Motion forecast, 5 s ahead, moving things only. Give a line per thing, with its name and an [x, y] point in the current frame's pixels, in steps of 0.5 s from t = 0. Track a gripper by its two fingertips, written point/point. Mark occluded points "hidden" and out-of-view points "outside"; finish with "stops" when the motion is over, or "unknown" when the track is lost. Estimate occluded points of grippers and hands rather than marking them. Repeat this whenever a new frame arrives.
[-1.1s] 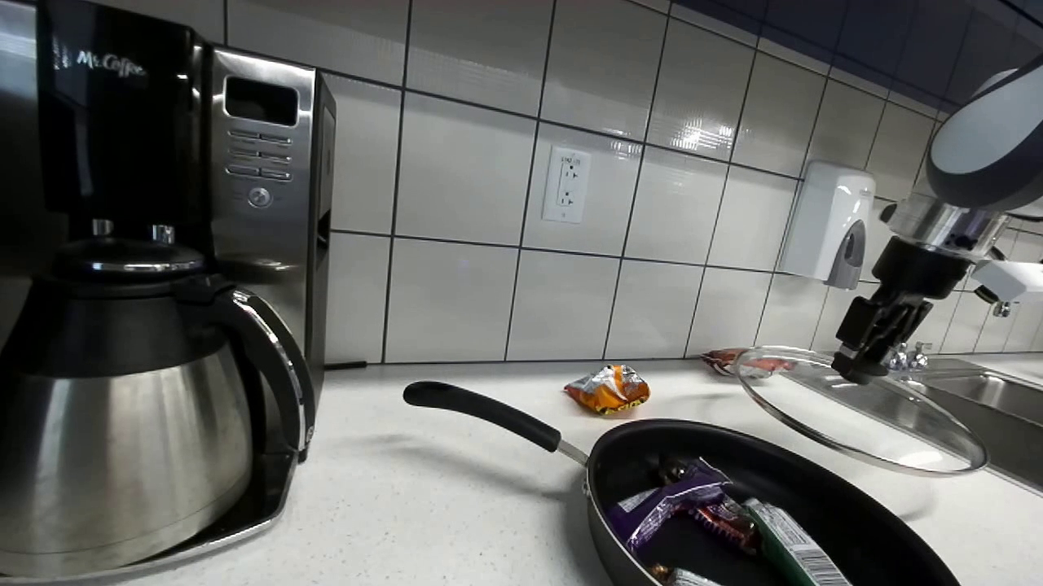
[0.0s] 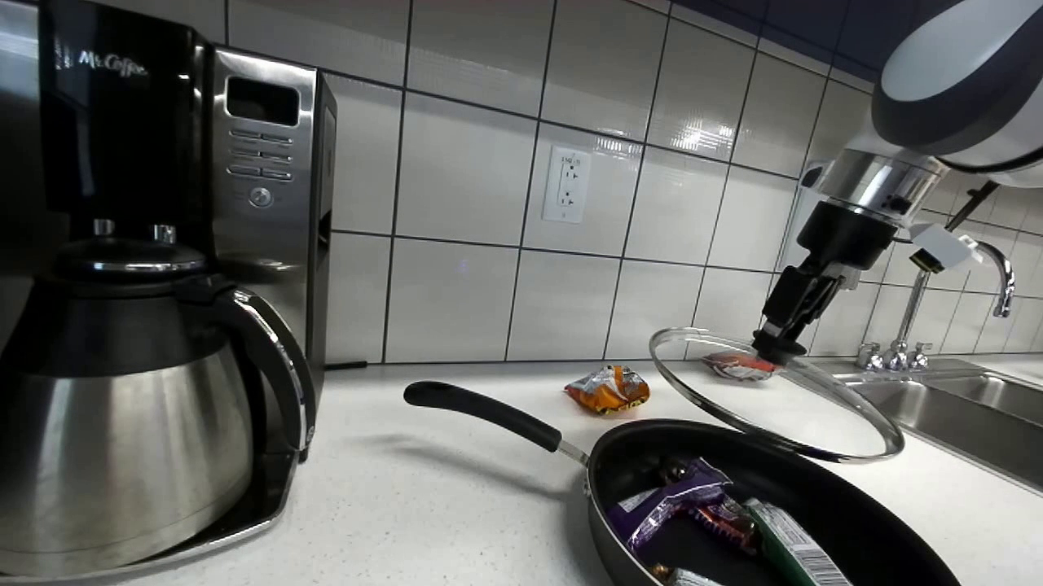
glass lid with black knob: [776, 392] [742, 404] [709, 417] [712, 457] [728, 482] [751, 494] [773, 510] [778, 518] stops
gripper: [779, 346]/[762, 351] [743, 348]/[727, 355] [709, 356]/[695, 367] [704, 385]/[692, 402] [716, 402]/[706, 423] [736, 408]/[728, 430] [754, 423]/[748, 448] [756, 430]/[752, 455] [761, 440]/[757, 467] stops

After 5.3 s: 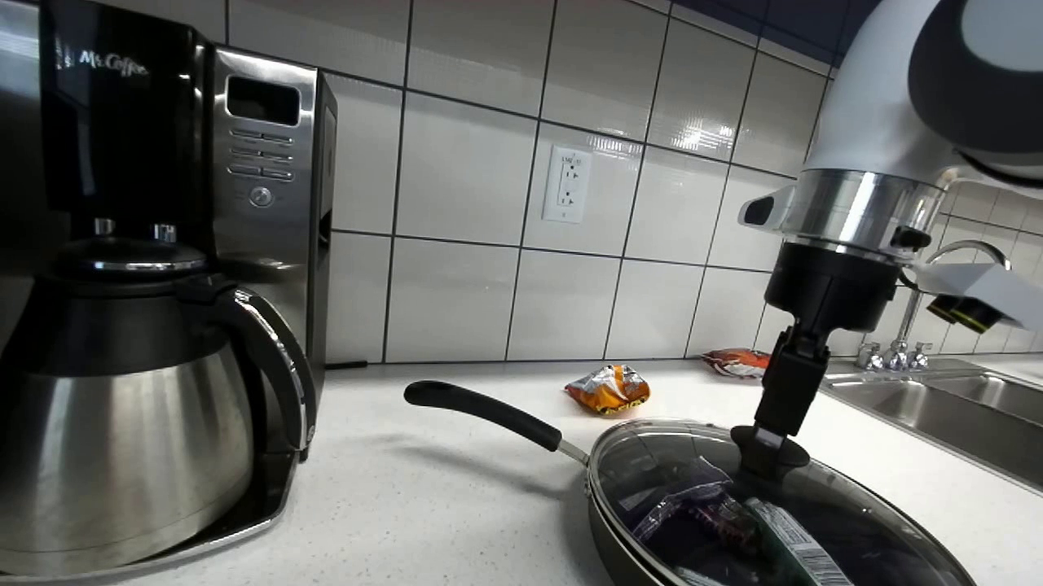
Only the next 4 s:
gripper: [760, 442]/[754, 467] [759, 439]/[752, 465] [747, 391]/[735, 418] [758, 348]/[740, 366] [790, 319]/[765, 328] [820, 300]/[792, 308] [860, 308]/[827, 313] [882, 317]/[844, 319] [882, 319]/[843, 322]

